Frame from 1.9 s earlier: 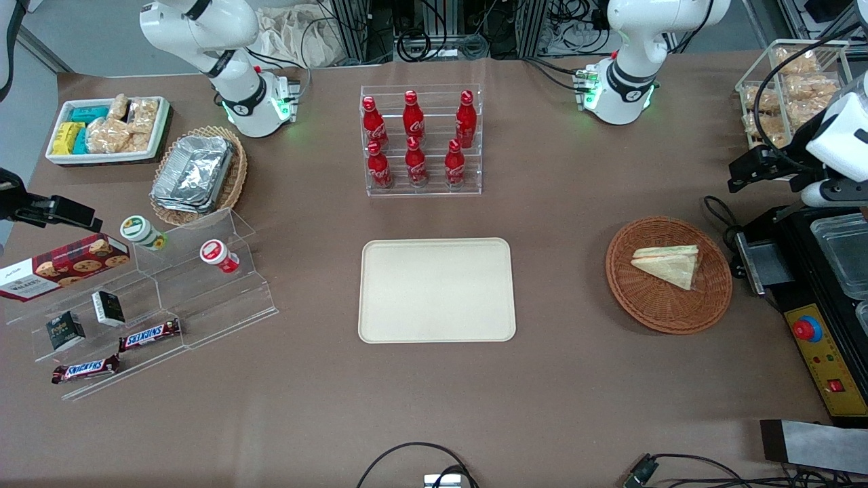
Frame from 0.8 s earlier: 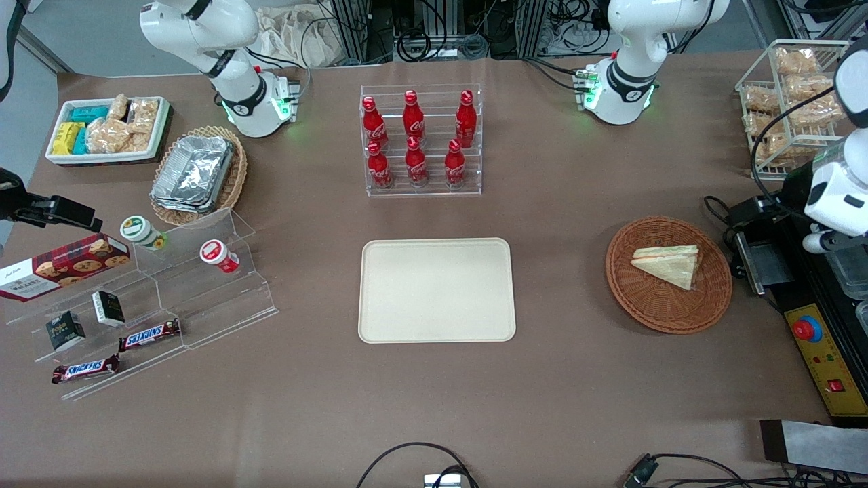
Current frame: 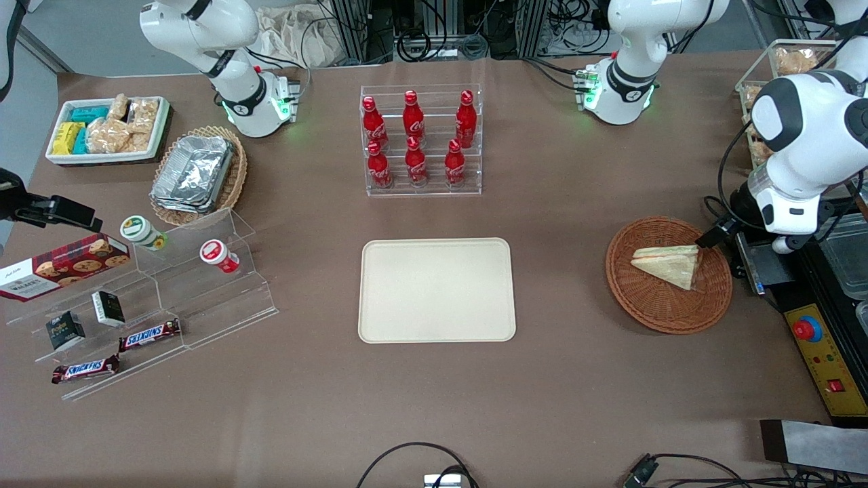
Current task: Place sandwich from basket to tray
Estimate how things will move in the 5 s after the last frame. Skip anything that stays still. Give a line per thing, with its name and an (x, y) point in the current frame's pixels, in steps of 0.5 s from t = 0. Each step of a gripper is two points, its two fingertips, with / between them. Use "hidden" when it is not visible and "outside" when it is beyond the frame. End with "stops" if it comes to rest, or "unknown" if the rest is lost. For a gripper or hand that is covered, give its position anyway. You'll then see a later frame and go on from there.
wrapped triangular sandwich: (670, 264) (670, 264) (670, 264) (670, 264) (670, 264) (670, 264) (670, 264) (674, 261) (679, 253) (650, 250) (602, 248)
gripper: (700, 244)/(725, 219) (704, 248)/(718, 222) (699, 258)/(709, 231) (691, 264)/(699, 236) (679, 268)/(687, 239) (676, 265)/(682, 245) (677, 262)/(679, 254) (684, 255)/(688, 250) (687, 246)/(692, 243) (656, 241)/(662, 240) (609, 236)/(616, 235)

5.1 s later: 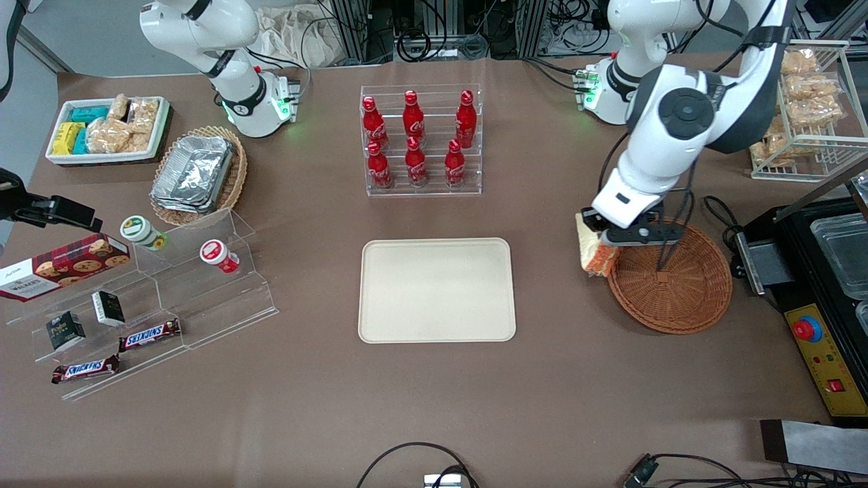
wrapped triangular sandwich: (594, 248) (544, 262) (514, 271) (501, 275) (489, 278) stops
gripper: (601, 236)/(608, 236) (546, 248)/(552, 247) (508, 260)/(514, 260) (490, 267)/(498, 267) (487, 273)/(496, 272) (477, 271)/(490, 270) (469, 271)/(498, 269) (472, 276)/(505, 273) (495, 286)/(534, 276) (545, 290)/(586, 273) (581, 292)/(623, 271)

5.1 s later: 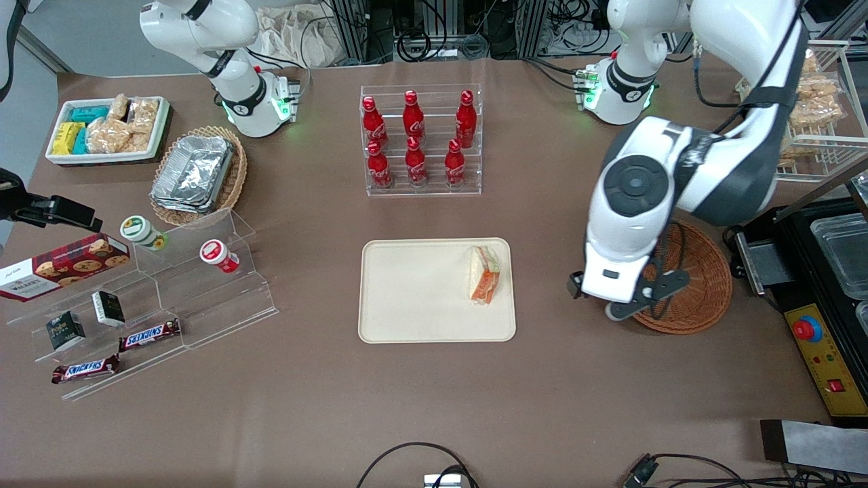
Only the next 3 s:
gripper: (588, 293)/(630, 271) (635, 293)/(681, 272) (679, 276)/(731, 258) (725, 234)/(783, 223) (716, 195)/(771, 188) (711, 193)/(764, 187) (708, 194)/(760, 188)

